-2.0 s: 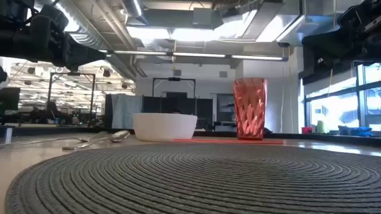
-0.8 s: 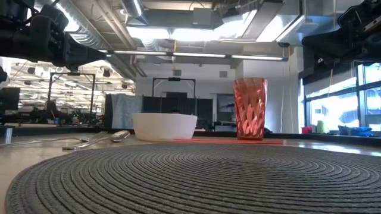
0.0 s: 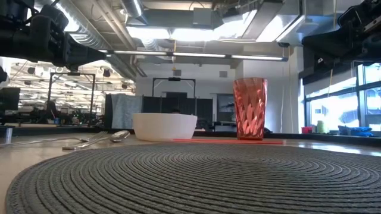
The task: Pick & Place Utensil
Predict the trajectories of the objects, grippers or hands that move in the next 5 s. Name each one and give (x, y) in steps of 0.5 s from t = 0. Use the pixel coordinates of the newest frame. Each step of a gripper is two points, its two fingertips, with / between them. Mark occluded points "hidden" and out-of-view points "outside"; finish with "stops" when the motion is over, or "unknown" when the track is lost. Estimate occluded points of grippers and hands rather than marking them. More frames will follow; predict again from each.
robot's left gripper: (104, 57)/(104, 57) (104, 57)/(104, 57) (104, 57)/(104, 57) (104, 57)/(104, 57) (104, 57)/(104, 57) (104, 57)/(104, 57) (105, 57)/(105, 57) (127, 64)/(127, 64) (169, 86)/(168, 86) (166, 100)/(163, 98) (160, 119)/(158, 121)

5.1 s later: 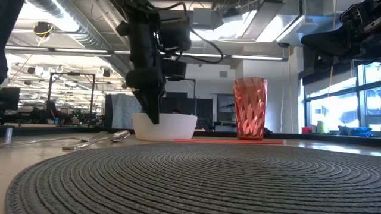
white bowl: (165, 127) (166, 117) (171, 109) (198, 113) (225, 117) (249, 122) (253, 127) stops
robot's left gripper: (159, 122)/(157, 124) (155, 127)/(154, 128) (173, 93)/(173, 93) (205, 83)/(205, 83) (219, 111)/(219, 111) (215, 116)/(215, 116) (225, 105)/(213, 100) outside outside (145, 28)/(145, 28) (135, 54)/(135, 54)

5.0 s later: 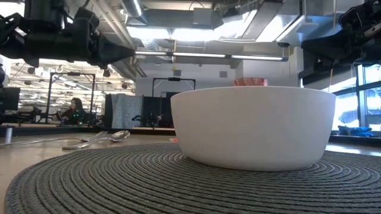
red translucent cup: (251, 108) (251, 108) (251, 108) (251, 108) (251, 108) (251, 108) (251, 108) (251, 108) (252, 108) (279, 70) (303, 83)
robot's left gripper: (135, 53)/(135, 53) (134, 62)/(134, 62) (134, 54)/(134, 54) (134, 54)/(134, 54) (134, 56)/(134, 56) stops
robot's right gripper: (304, 49)/(303, 50) (304, 50)/(303, 51) (300, 56)/(300, 57) (286, 39)/(286, 39) (254, 38)/(252, 39) (260, 65)/(250, 65) (256, 78)/(246, 79) (253, 89)/(247, 90) (256, 88)/(255, 88) (288, 44)/(287, 44) (328, 56)/(327, 56)

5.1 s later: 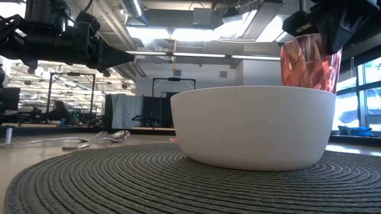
red translucent cup: (309, 87) (302, 95) (297, 95) stops
red straw: (227, 141) (227, 141) (227, 141) (227, 141) (227, 141) (227, 141) hidden hidden hidden hidden (231, 4)
robot's left gripper: (134, 58)/(134, 58) (134, 58)/(134, 58) (134, 58)/(134, 58) (134, 58)/(134, 58) (151, 81)/(151, 81) (176, 113)/(175, 113) (179, 134)/(177, 137) (179, 143)/(179, 145) (179, 142)/(179, 142) (183, 95)/(183, 95) (191, 42)/(191, 42)
robot's right gripper: (327, 54)/(326, 54) (322, 66)/(318, 68) (320, 20)/(299, 29) (252, 6)/(250, 7) (240, 47)/(240, 47) (259, 52)/(259, 52) (260, 55)/(260, 55) (261, 56)/(261, 56) (261, 57)/(261, 57) (260, 48)/(259, 48) outside

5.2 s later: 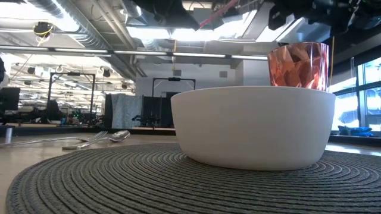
red straw: (231, 4) (234, 4) (237, 4) (239, 4) (240, 4) (257, 6) (281, 10) (291, 20) (293, 37) (292, 51) (290, 72)
robot's left gripper: (198, 29)/(198, 29) (205, 8)/(205, 8) (209, 24)/(209, 24) (211, 29)/(211, 29) (211, 29)/(211, 29) (176, 59)/(177, 60) (142, 49)/(142, 49) (129, 42)/(129, 42) stops

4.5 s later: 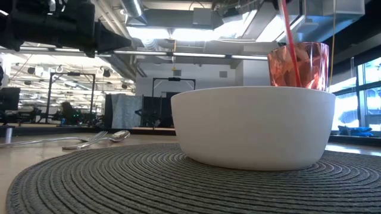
red straw: (292, 51) (290, 72) (289, 81) stops
robot's left gripper: (131, 43)/(131, 43) (131, 43)/(131, 43) (131, 45)/(131, 45) (123, 81)/(123, 81) (120, 80)/(121, 80) (124, 72)/(124, 72) (128, 106)/(124, 107) (128, 106)/(111, 109) (123, 118)/(105, 122) (114, 140)/(96, 143) (110, 145)/(99, 146)
robot's right gripper: outside outside outside (330, 3)/(329, 3) (329, 8)/(328, 8) (329, 8)/(328, 9) (329, 11)/(328, 11) stops

